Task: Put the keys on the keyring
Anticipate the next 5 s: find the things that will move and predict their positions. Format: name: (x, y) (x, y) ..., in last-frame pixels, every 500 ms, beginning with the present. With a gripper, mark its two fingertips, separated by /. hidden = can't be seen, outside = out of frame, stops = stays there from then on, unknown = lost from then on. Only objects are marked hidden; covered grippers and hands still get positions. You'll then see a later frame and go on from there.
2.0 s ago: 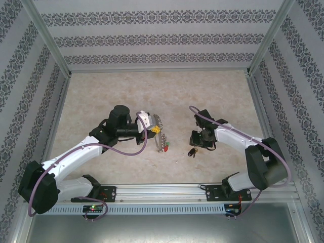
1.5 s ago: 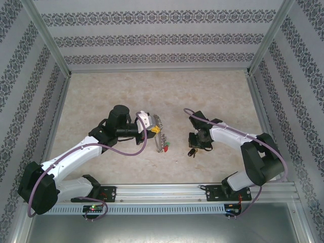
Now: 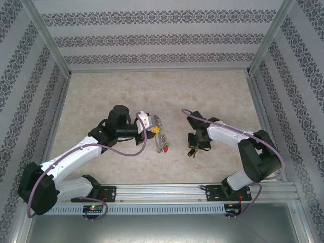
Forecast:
key with black tag: (193, 152) (193, 152) (193, 152) (193, 152) (179, 140) (180, 147) (180, 151) (180, 151) (180, 151) (180, 148) (179, 134)
robot's right gripper: (194, 147)/(195, 147) (194, 147)/(195, 147) (194, 147)/(195, 147) (194, 147)/(195, 147) (180, 134)/(180, 134) (181, 146)/(181, 146) (179, 146)/(180, 146) (179, 146)/(181, 145) (179, 146)/(181, 146) (180, 146)/(180, 146) (180, 130)/(180, 130)

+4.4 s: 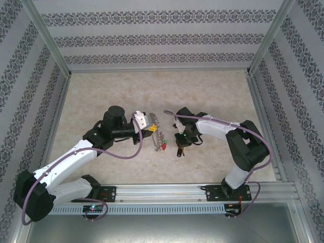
key with black tag: (180, 151) (179, 134) (176, 133) (173, 132) (169, 133) (165, 134) stops
robot's right gripper: (180, 146)/(180, 146) (180, 132)/(180, 132) (178, 128)/(179, 127) (173, 128)/(173, 128) (168, 132)/(168, 131) (164, 132)/(164, 131) (162, 130)/(162, 129) (161, 128)/(162, 127) (163, 125)/(163, 125) stops

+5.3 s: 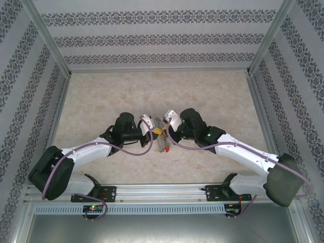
key with red tag: (168, 148) (166, 149) (172, 143) (171, 147) (176, 144) (173, 148) (165, 150) (161, 149) (163, 149) (164, 149) (169, 148)

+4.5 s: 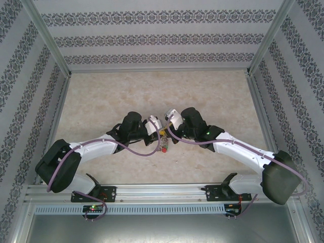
key with red tag: (164, 149) (169, 148) (174, 146) (175, 146) (173, 148) (170, 149) (169, 149) (171, 147) (175, 143) (175, 145) (169, 148)
key with green tag: (167, 147) (170, 145) (174, 143) (175, 143) (174, 144) (172, 145) (171, 145) (172, 144) hidden (175, 144) (171, 145)

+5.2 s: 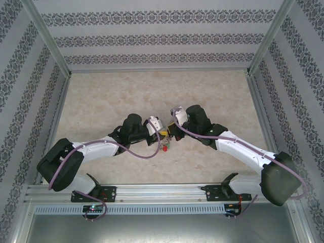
key with red tag: (165, 148) (164, 148) (160, 147) (163, 148) (166, 149) (169, 148) (168, 148) (170, 147) (172, 146) stops
key with green tag: (168, 145) (165, 145) (162, 145) (165, 145) (167, 146) (171, 145) (170, 145) (171, 144) (173, 143) stops

